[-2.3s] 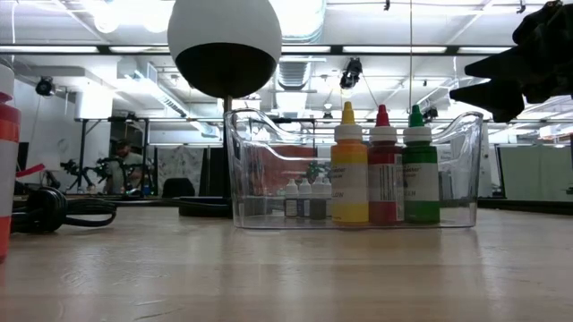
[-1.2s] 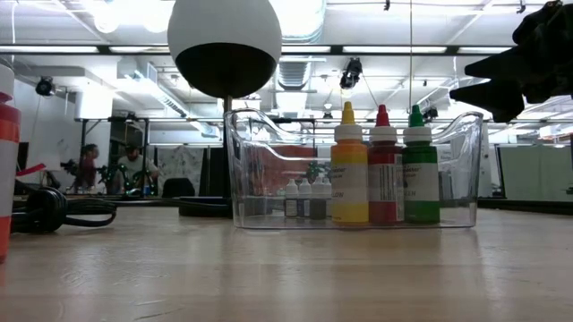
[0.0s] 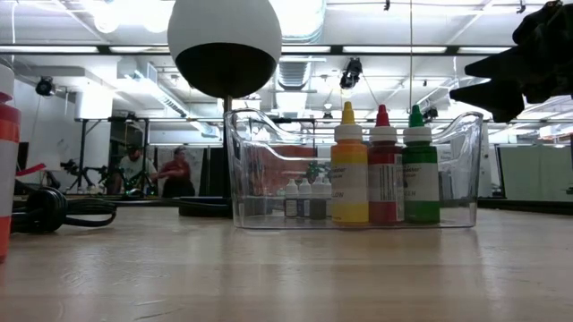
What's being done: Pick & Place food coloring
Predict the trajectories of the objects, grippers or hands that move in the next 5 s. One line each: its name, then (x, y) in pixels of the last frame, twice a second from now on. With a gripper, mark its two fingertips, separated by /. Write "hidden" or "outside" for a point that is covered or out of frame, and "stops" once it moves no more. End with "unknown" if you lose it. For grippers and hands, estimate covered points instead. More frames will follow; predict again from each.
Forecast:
small dark dropper bottle: hidden hidden hidden (64, 3) (147, 36) (230, 69) (283, 104) (290, 141) (294, 173) (295, 196) (295, 198)
robot's left gripper: outside outside outside outside (196, 19)/(198, 15) (265, 50)/(268, 46) (290, 84)/(293, 82) (299, 126)/(303, 126) (311, 158)/(314, 158) (310, 176)/(313, 176) (309, 173)/(316, 174)

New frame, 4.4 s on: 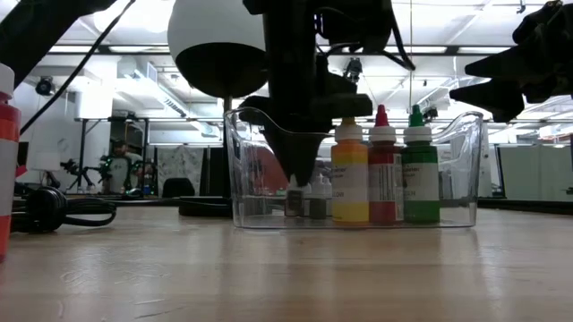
robot's left gripper: (308, 175)/(311, 175) (310, 174)/(315, 174) (309, 172)/(316, 173) (304, 154)/(311, 154) (286, 115)/(315, 104) (251, 67)/(286, 38) (181, 28)/outside (109, 49)/(74, 15) (52, 108)/(9, 91) (16, 137)/outside outside

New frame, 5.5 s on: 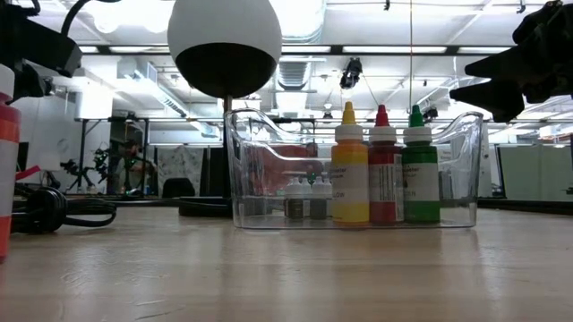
yellow food coloring bottle: hidden hidden hidden hidden hidden hidden (286, 65) (302, 107) (304, 132) (307, 151) (308, 162)
robot's left gripper: outside outside outside outside outside outside (295, 42)/(303, 33) (310, 83)/(319, 78) (308, 106)/(318, 102) (315, 123)/(325, 119) (321, 126)/(334, 121)

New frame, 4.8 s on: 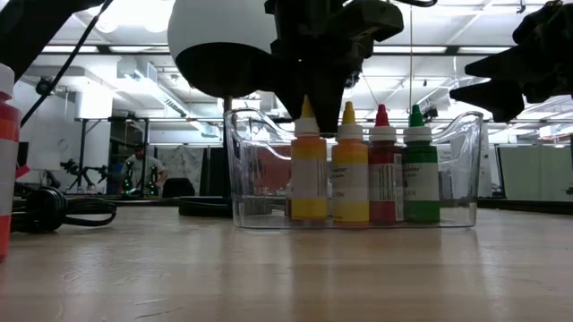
orange food coloring bottle: (0, 156) (0, 156) (0, 156) (0, 156) (0, 156) (0, 156) (0, 156) (0, 156) (0, 156) (0, 156) (4, 131)
robot's left gripper: (322, 125)/(333, 121) (318, 127)/(336, 120) (298, 101)/(329, 82) (269, 54)/(290, 12) outside outside (94, 26)/outside (65, 54)/outside (61, 86)/outside (61, 93)/outside (44, 91)/outside

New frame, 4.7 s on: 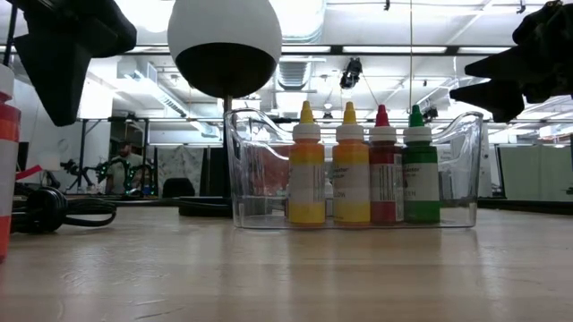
orange food coloring bottle: (0, 156) (6, 114) (13, 73) (22, 31) (38, 0) hidden (244, 9) (260, 52) (264, 90) (261, 125) (258, 151)
robot's left gripper: (57, 91)/outside (36, 89)/outside (24, 56)/outside outside outside outside outside (265, 31)/(270, 21) (267, 69)/(273, 61) (268, 97)/(275, 89) (271, 117)/(277, 110)

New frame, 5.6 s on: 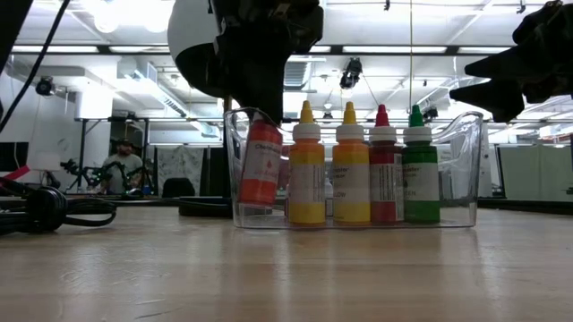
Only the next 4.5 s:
orange food coloring bottle: (262, 153) (266, 160) (270, 166) stops
robot's left gripper: (277, 117)/(284, 111) (283, 118)/(289, 112) (285, 128)/(292, 122) (280, 125)/(294, 115) (271, 99)/(290, 67) (244, 66)/(255, 25) (176, 47)/outside (127, 75)/(80, 33) (110, 113)/(80, 78) (111, 123)/(93, 92)

